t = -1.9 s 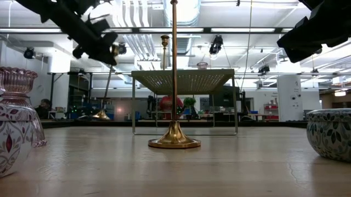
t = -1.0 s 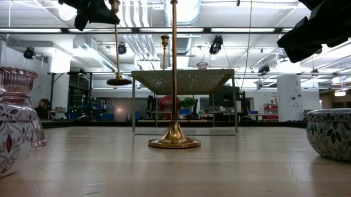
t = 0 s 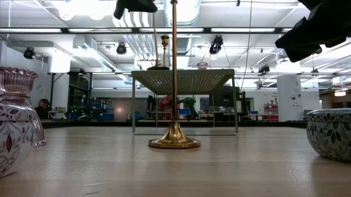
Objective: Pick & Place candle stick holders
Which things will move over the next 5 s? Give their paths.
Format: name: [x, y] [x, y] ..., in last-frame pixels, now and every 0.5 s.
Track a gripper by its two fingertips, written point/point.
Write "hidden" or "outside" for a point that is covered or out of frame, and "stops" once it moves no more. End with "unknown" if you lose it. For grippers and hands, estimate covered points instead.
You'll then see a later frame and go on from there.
medium brass candlestick: [156, 33] [160, 39] [160, 42] stops
robot's left gripper: [155, 10]/[156, 9] [162, 22]/[162, 22] [160, 25]/[161, 25] [162, 27]/[162, 27] [161, 33]/[163, 32] [157, 32]/[162, 29] [149, 27]/[152, 22] [148, 11]/[149, 3] outside outside [163, 18]/[161, 6]

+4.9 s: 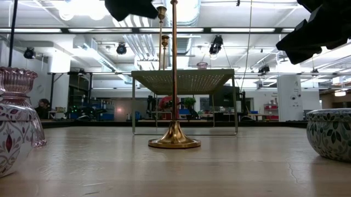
tall brass candlestick: [174, 74] [174, 74] [173, 70] [170, 62] [172, 30] [162, 30] [155, 33] [152, 36] [154, 37] stops
robot's left gripper: [158, 15]/[154, 2] [179, 13]/[181, 0] [182, 18]/[184, 11] [184, 3]/[184, 2] outside outside [154, 8]/[155, 7] [155, 11]/[156, 10] [158, 15]/[159, 14] [158, 18]/[159, 16] [154, 19]/[159, 12]

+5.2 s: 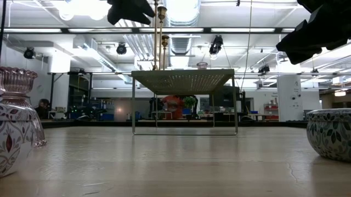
pink ribbed glass candle holder: [16, 108] [16, 108] [16, 108] [16, 108] [16, 108] [16, 108] [25, 108] [66, 109] [106, 110] [149, 110] [157, 110]
robot's left gripper: [149, 22]/[153, 16] [147, 18]/[149, 10] [139, 3]/outside [85, 28]/[77, 12] [36, 73]/[27, 65] [26, 82]/[18, 73] [38, 88]/[32, 80] [66, 90]/[65, 85] [115, 92]/[115, 86] [162, 91]/[163, 85] [165, 82]/[167, 75]
robot's right gripper: [278, 49]/[278, 49] [277, 49]/[277, 49] [278, 49]/[278, 49] [278, 48]/[278, 48] [277, 48]/[277, 48] [277, 48]/[277, 48] [277, 48]/[277, 48] [276, 48]/[276, 48] [275, 48]/[275, 48] [275, 48]/[275, 48] [274, 42]/[274, 42]

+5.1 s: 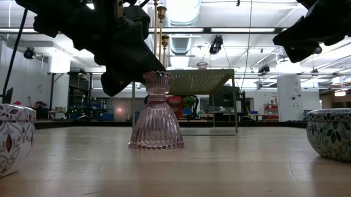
green leaf-patterned tin: [336, 135] [336, 135] [336, 135] [336, 135] [336, 135] [338, 135] [339, 136] [336, 135] [333, 135] [328, 128] [321, 117]
robot's left gripper: [166, 81]/[167, 74] [173, 47]/[174, 37] [131, 2]/outside [97, 11]/[97, 11] [79, 30]/[79, 29] [76, 35]/[75, 34] stops
robot's right gripper: [274, 42]/[274, 42] [292, 18]/[290, 21] [334, 11]/[304, 33] outside/[313, 82] outside/[327, 105] outside/[324, 122] outside/[317, 127] outside/[314, 144] outside/[307, 138] outside/[310, 139] [348, 120]/[293, 124]

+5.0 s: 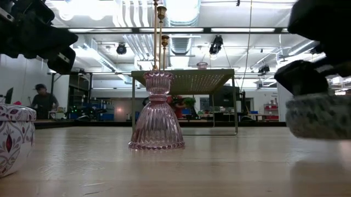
green leaf-patterned tin: [321, 117] [256, 42] [210, 38] [190, 65] [188, 70] [185, 74] [185, 74] hidden hidden hidden hidden
robot's right gripper: [348, 120]/[293, 124] [252, 33]/[237, 48] [204, 38]/[204, 46] [187, 62]/[189, 67] [180, 71]/[184, 74] [179, 70]/[185, 75] [178, 71]/[186, 76] [176, 74]/[184, 79] [175, 74]/[183, 78] [173, 73]/[182, 78] [177, 70]/[186, 75]

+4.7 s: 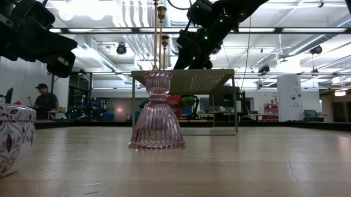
pink ribbed glass candle holder: [157, 111] [157, 111] [157, 111] [157, 111] [157, 111] [156, 111] [160, 110] [171, 109] [185, 71] [201, 23] [207, 33]
robot's left gripper: [75, 43]/[74, 43] [75, 44]/[74, 43] [75, 44]/[74, 44] [75, 44]/[74, 44] [75, 46]/[74, 46] [74, 51]/[73, 50] [74, 52]/[73, 51] [74, 52]/[73, 51] [74, 52]/[73, 52] [73, 56]/[72, 55] [72, 58]/[72, 57]
robot's right gripper: [173, 73]/[183, 78] [182, 64]/[190, 70] [184, 40]/[187, 52] [190, 22]/[176, 36] [182, 44]/[163, 55] [167, 78]/[155, 75] [163, 90]/[158, 85] [173, 77]/[173, 77] [179, 33]/[179, 33] outside [211, 17]/[211, 17]

